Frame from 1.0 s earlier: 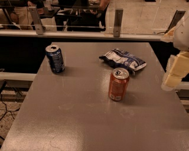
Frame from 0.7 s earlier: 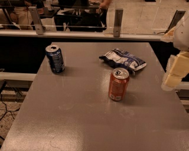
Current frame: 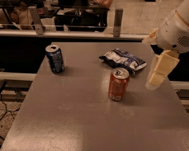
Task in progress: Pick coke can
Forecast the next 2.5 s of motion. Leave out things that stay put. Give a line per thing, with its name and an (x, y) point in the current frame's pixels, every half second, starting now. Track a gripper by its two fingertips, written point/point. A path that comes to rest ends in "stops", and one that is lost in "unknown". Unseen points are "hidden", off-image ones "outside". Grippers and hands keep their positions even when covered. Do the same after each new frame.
robot gripper: (150, 87)/(143, 42) (132, 93)/(127, 50) (118, 101)/(114, 59) (116, 100)/(113, 63) (115, 92)/(113, 69) (115, 88)/(113, 71)

